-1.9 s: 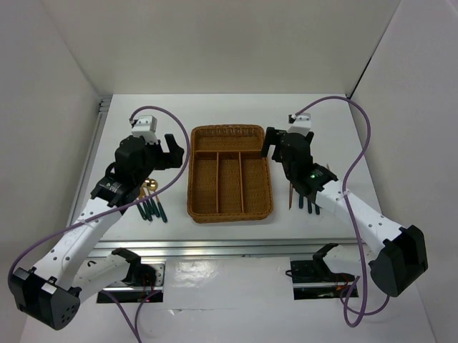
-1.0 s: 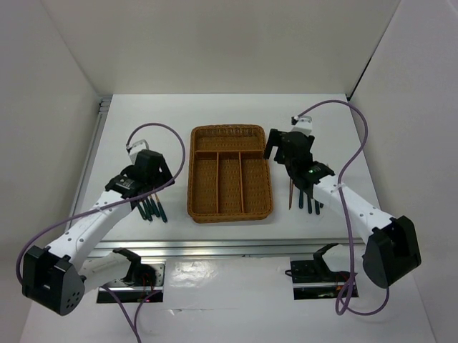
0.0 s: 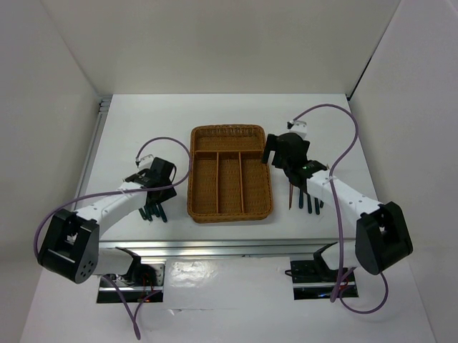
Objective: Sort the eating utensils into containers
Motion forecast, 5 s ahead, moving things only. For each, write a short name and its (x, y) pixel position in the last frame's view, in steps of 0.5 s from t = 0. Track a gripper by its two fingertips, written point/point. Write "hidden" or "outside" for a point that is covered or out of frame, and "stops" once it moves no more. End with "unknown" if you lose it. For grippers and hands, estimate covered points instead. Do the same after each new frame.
gold spoon with green handle: (158, 200) (159, 200) (161, 198) (163, 196) (165, 192) (179, 180) (196, 178) (202, 180) (207, 185) stops
robot's left gripper: (155, 201)/(169, 194) (156, 202)/(168, 196) (159, 203)/(167, 199) (163, 200)/(166, 198) (164, 200)/(167, 199) (176, 180)/(179, 180) (196, 181)/(199, 181) (202, 179)/(206, 179) (197, 177)/(212, 176) (160, 186)/(179, 179) (149, 196)/(166, 186)
robot's right gripper: (267, 153)/(289, 158) (267, 155)/(289, 159) (268, 157)/(290, 161) (269, 157)/(292, 161) (269, 157)/(292, 161) (274, 156)/(296, 161) stops

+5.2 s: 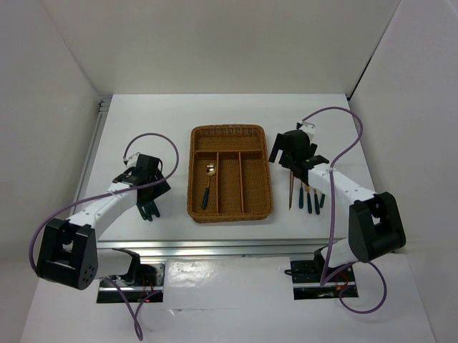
gold spoon with green handle: (152, 198) (152, 198) (152, 197) (154, 195) (155, 195) (155, 195) (165, 187) (182, 180) (197, 183) (213, 185) (213, 187)
robot's left gripper: (149, 199)/(165, 189) (149, 199)/(163, 190) (150, 201)/(162, 193) (154, 198)/(163, 192) (154, 202)/(163, 197) (156, 204)/(159, 202) (164, 198)/(168, 196) (187, 183)/(191, 182) (200, 186)/(204, 185) (201, 190)/(211, 189) (199, 183)/(215, 182)
robot's right gripper: (275, 155)/(297, 162) (275, 156)/(296, 162) (275, 156)/(296, 163) (274, 157)/(296, 164) (274, 157)/(296, 164) (275, 157)/(296, 164) (276, 157)/(297, 164) (277, 158)/(299, 164) (278, 157)/(300, 164) (281, 157)/(302, 165) (288, 170)/(307, 179)

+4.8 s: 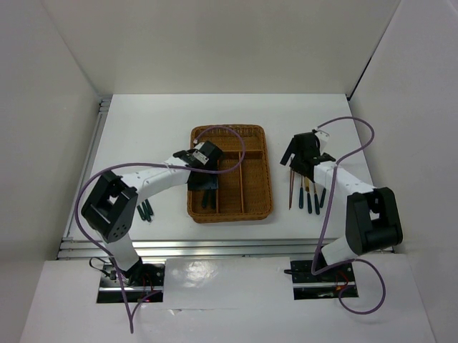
small gold spoon with green handle: (301, 189) (301, 189) (301, 189) (300, 188) (300, 188) (300, 182) (276, 170) (242, 175) (210, 180) (208, 191) (208, 193)
robot's left gripper: (199, 189)/(214, 188) (196, 176)/(214, 174) (194, 177)/(213, 176) (194, 177)/(212, 176) (193, 177)/(212, 176) (193, 177)/(212, 176) (183, 175)/(201, 173) (161, 180)/(179, 174) (161, 181)/(179, 174) (159, 181)/(179, 173) (159, 184)/(180, 176)
robot's right gripper: (287, 162)/(307, 171) (291, 177)/(307, 186) (293, 185)/(304, 191) (296, 190)/(303, 193) (298, 191)/(301, 192) (299, 186)/(302, 188) (271, 172)/(274, 173) (223, 182)/(226, 182) (206, 184)/(209, 184) (202, 183)/(212, 184) (225, 162)/(249, 166)

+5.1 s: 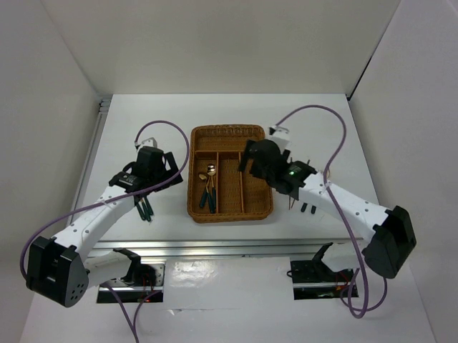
gold knife with green handle: (310, 191) (310, 191) (310, 191) (310, 190) (308, 187) (299, 173) (265, 163) (237, 182) (232, 185) stops
robot's left gripper: (159, 184)/(180, 176) (158, 186)/(178, 178) (159, 186)/(179, 178) (158, 186)/(179, 178) (159, 187)/(179, 178) (159, 186)/(179, 178) (155, 187)/(176, 178) (149, 190)/(170, 180) (147, 195)/(166, 184) (143, 203)/(159, 192) (146, 205)/(160, 195)
robot's right gripper: (243, 161)/(266, 168) (292, 176)/(311, 188) (302, 191)/(314, 200) (300, 195)/(309, 202) (302, 196)/(305, 198) (298, 189)/(299, 190) (256, 176)/(258, 176) (236, 188)/(238, 188) (227, 190)/(238, 190) (226, 185)/(238, 185) (227, 185)/(239, 185)

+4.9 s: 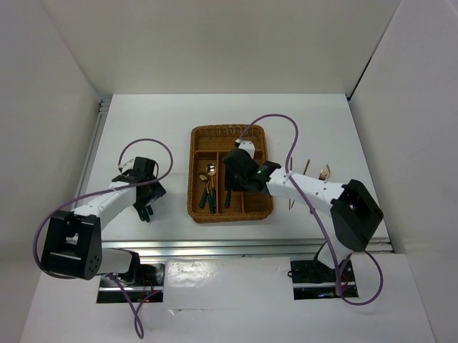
gold knife with green handle: (145, 195) (145, 193) (148, 189) (150, 187) (171, 174) (182, 181) (193, 185) (204, 185) (207, 188) (207, 189) (210, 187)
robot's left gripper: (145, 206)/(160, 195) (147, 204)/(157, 196) (152, 196)/(156, 193) (154, 197)/(157, 195) (169, 181)/(174, 179) (209, 179)/(214, 179) (190, 179)/(208, 175) (192, 172)/(209, 172) (204, 178)/(213, 178) (205, 180)/(214, 180) (209, 177)/(214, 177)
robot's right gripper: (227, 185)/(239, 185) (227, 184)/(239, 184) (229, 181)/(242, 181) (232, 178)/(245, 179) (260, 170)/(274, 173) (279, 172)/(292, 178) (278, 174)/(291, 180) (276, 175)/(290, 180) stops

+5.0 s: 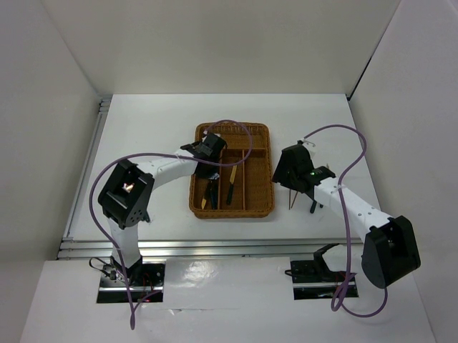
gold knife with green handle: (210, 186) (210, 186) (210, 186) (210, 186) (210, 186) (210, 185) (210, 185) (206, 179) (211, 170) (225, 172) (233, 176)
robot's left gripper: (209, 177)/(214, 177) (209, 177)/(217, 178) (209, 175)/(215, 176) (211, 170)/(218, 171) (209, 175)/(216, 176) (213, 172)/(219, 173) (214, 174)/(217, 174) (207, 169)/(210, 170) (213, 153)/(217, 153) (231, 157)/(234, 157) (234, 164)/(238, 164)

